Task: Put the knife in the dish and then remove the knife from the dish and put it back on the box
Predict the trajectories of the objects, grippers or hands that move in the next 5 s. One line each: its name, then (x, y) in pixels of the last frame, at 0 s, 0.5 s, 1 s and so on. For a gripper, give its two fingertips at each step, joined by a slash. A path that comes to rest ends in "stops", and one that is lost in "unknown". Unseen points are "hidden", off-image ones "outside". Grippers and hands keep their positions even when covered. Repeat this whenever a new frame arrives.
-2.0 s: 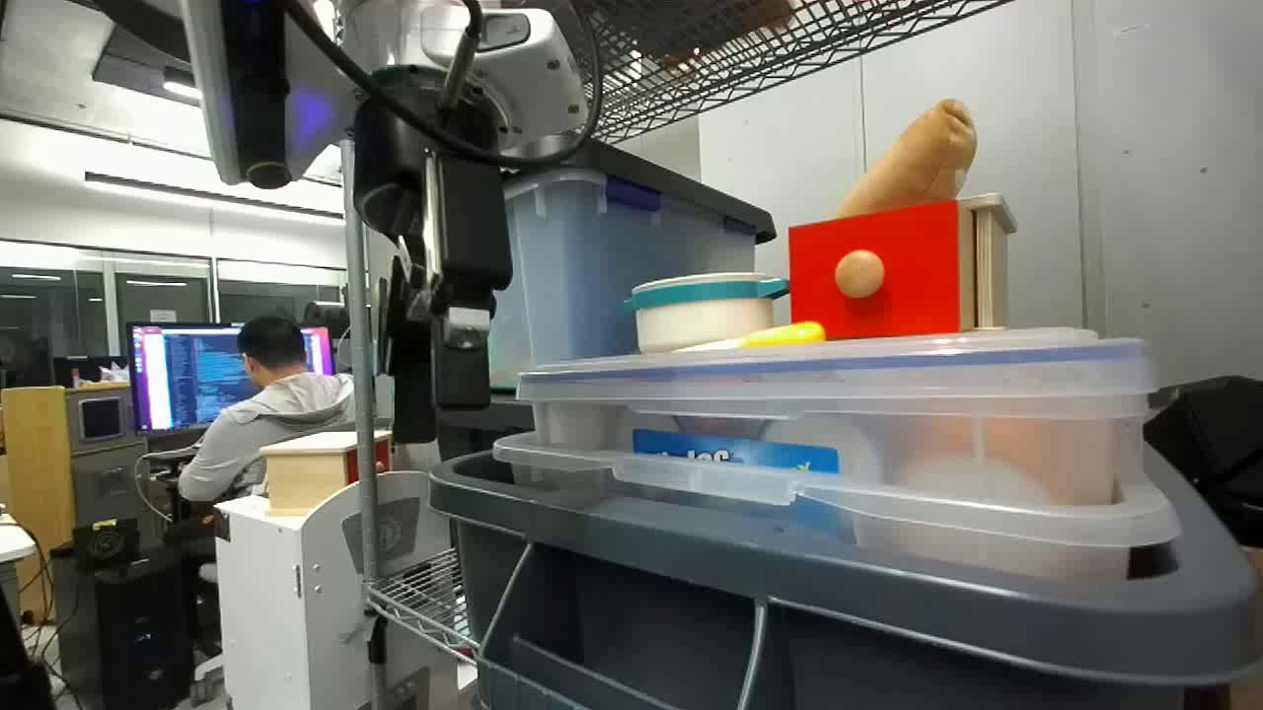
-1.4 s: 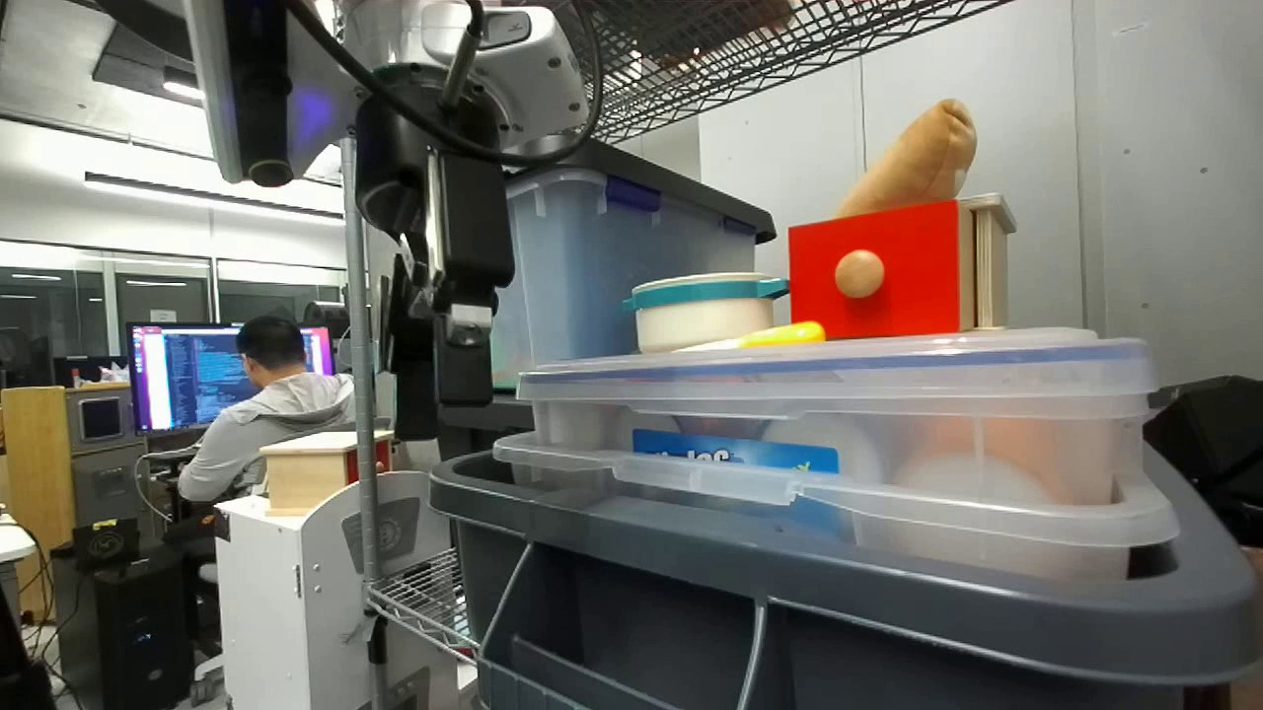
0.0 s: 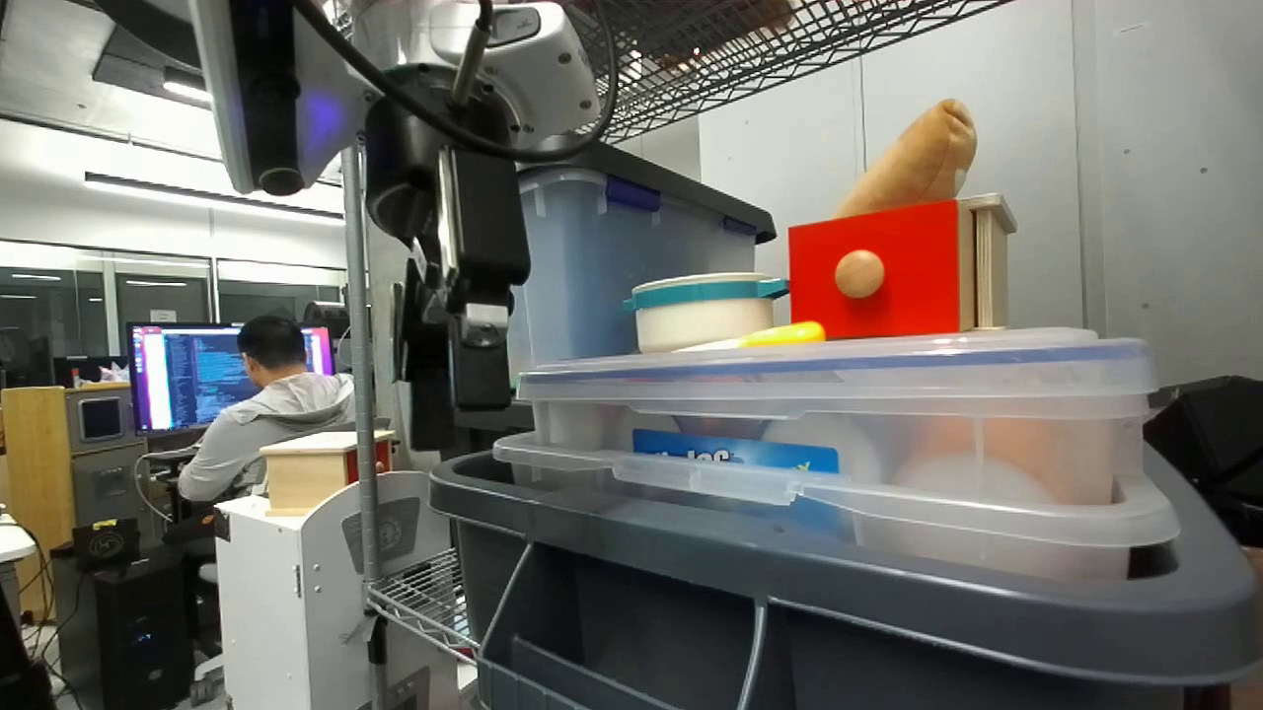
gripper: (484, 411)/(438, 449) (529, 386)/(482, 425) (594, 358)/(529, 383) (643, 290)/(556, 319) (724, 191)/(624, 233) (747, 190)/(642, 229) (790, 245)/(672, 273) (814, 321)/(691, 339) (828, 335)/(704, 351) (833, 347)/(710, 362) (831, 349)/(731, 362)

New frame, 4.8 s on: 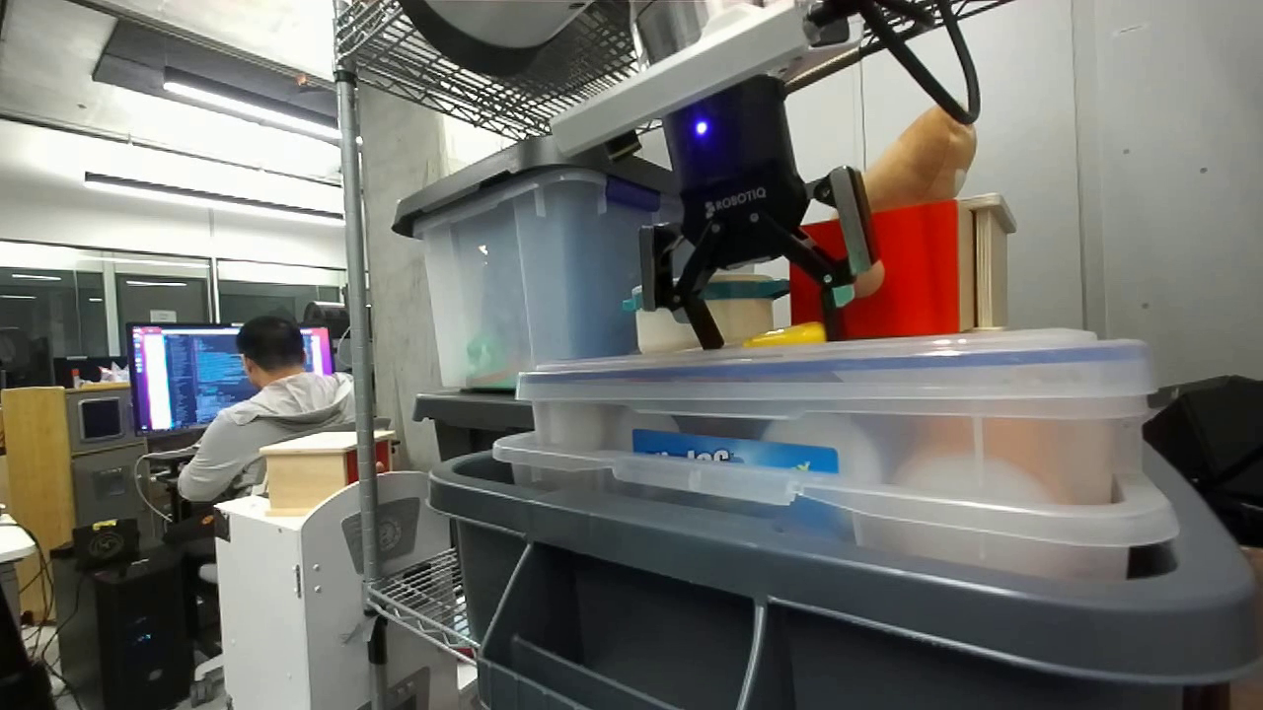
gripper: (832, 348)/(717, 362) (830, 349)/(741, 360) (831, 345)/(743, 356) (835, 323)/(749, 336) (835, 318)/(749, 331) (839, 312)/(743, 328) (851, 304)/(729, 324) (843, 306)/(732, 320) (828, 309)/(731, 319) (817, 325)/(736, 330) (812, 330)/(740, 332)

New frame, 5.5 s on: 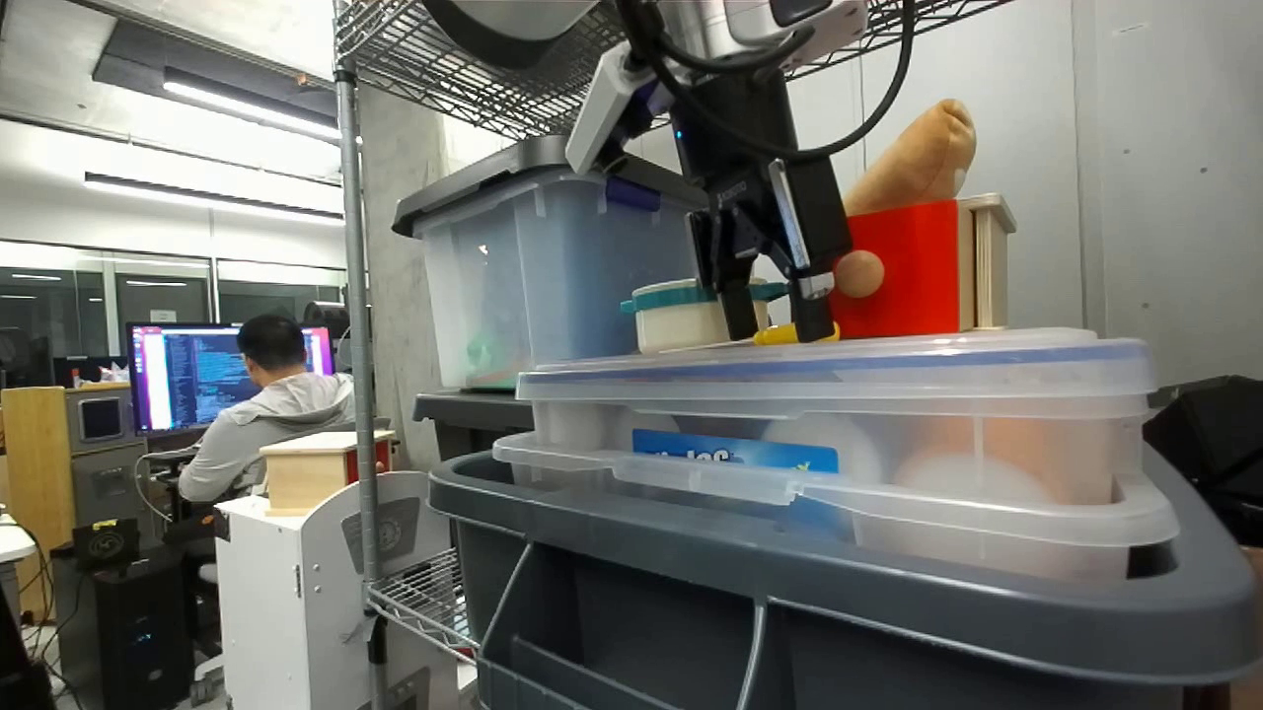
toy knife with yellow handle: (772, 335) (779, 335) (771, 335) (761, 335) (732, 329) (706, 287) (692, 248) (707, 230) (717, 263) (725, 268) (730, 267)
gripper: (815, 341)/(747, 340) (800, 344)/(761, 343) (775, 340)/(763, 339) (772, 340)/(760, 340) (748, 329)/(737, 330) (721, 285)/(711, 287) (704, 245)/(694, 248) (722, 226)/(712, 229) (730, 261)/(720, 264) (739, 272)/(730, 274) (737, 261)/(728, 263)

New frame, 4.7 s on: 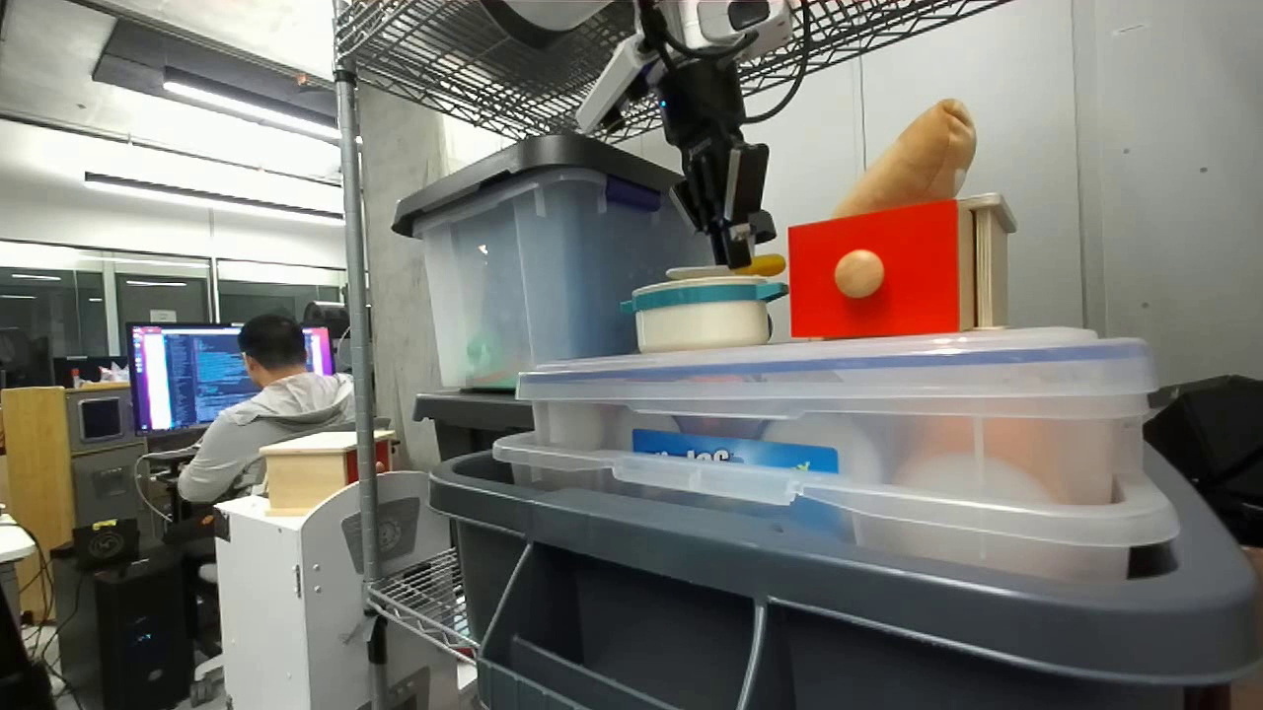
toy knife with yellow handle: (728, 268) (731, 267) (733, 265) (738, 269) (737, 273) (724, 269) (714, 268) (714, 265) (716, 268) (720, 277) (717, 295)
gripper: (741, 267)/(731, 269) (733, 261)/(724, 263) (735, 261)/(726, 262) (749, 266)/(739, 268) (750, 275)/(740, 277) (733, 267)/(722, 269) (721, 266)/(710, 268) (725, 261)/(713, 264) (727, 264)/(715, 266) (728, 275)/(716, 277) (737, 286)/(712, 290)

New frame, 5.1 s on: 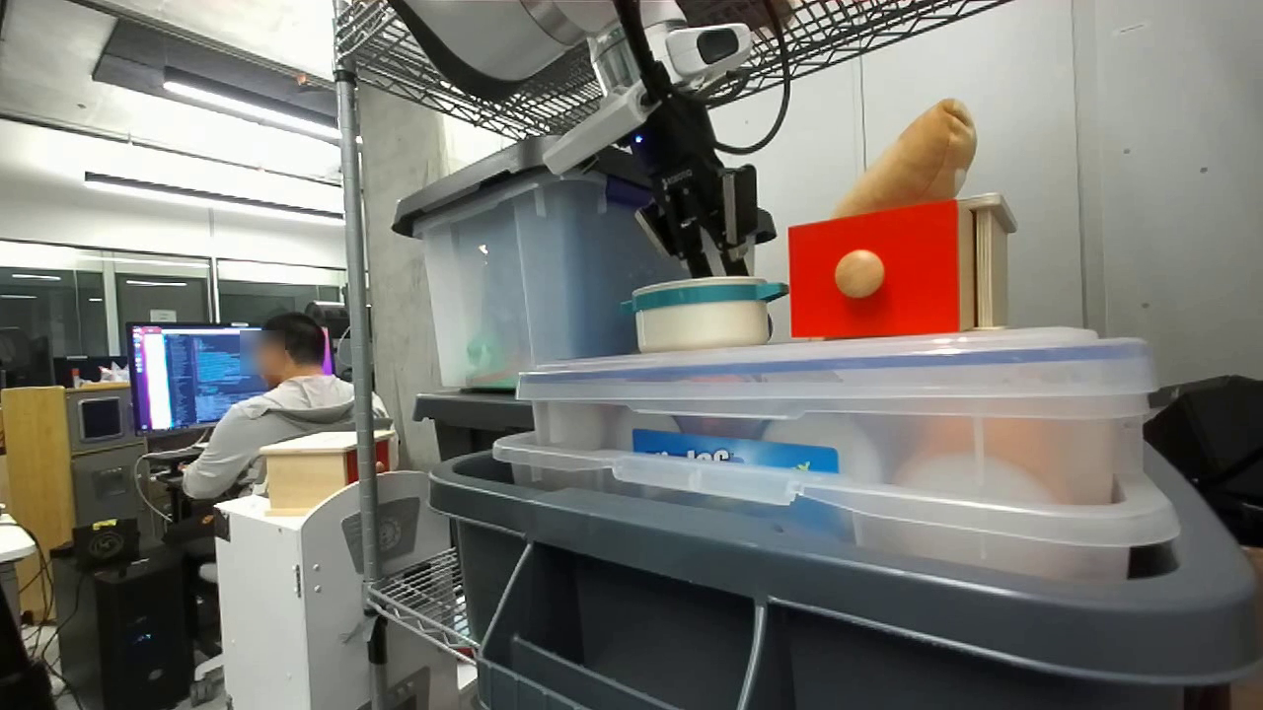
toy knife with yellow handle: (716, 298) hidden hidden hidden hidden hidden hidden hidden hidden (718, 271) (721, 248)
gripper: (739, 284)/(709, 289) (750, 253)/(688, 266) (747, 229)/(684, 245) (747, 236)/(684, 251) (751, 247)/(687, 261) (757, 273)/(692, 285) (753, 282)/(696, 292) (735, 295)/(715, 298) (733, 288)/(717, 291) (732, 260)/(717, 263) (741, 239)/(725, 243)

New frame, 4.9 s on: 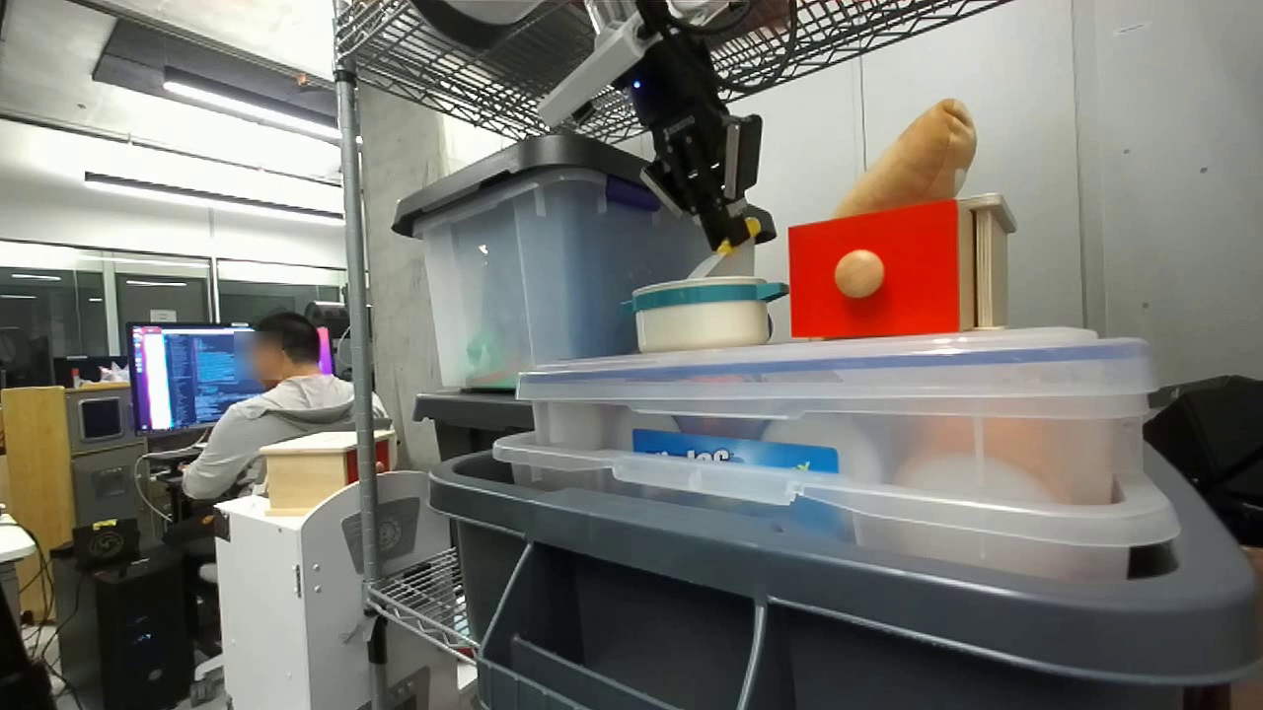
toy knife with yellow handle: (722, 252) (719, 236) (713, 247) (709, 259) (715, 261) (732, 281) (766, 299) (779, 324) (776, 336) stops
gripper: (740, 242)/(724, 246) (740, 221)/(724, 225) (739, 221)/(723, 226) (734, 245)/(717, 250) (740, 241)/(722, 247) (759, 268)/(739, 273) (803, 282)/(781, 288) (815, 315)/(793, 319) (816, 334)/(786, 338) (837, 306)/(760, 320) (769, 250)/(694, 276)

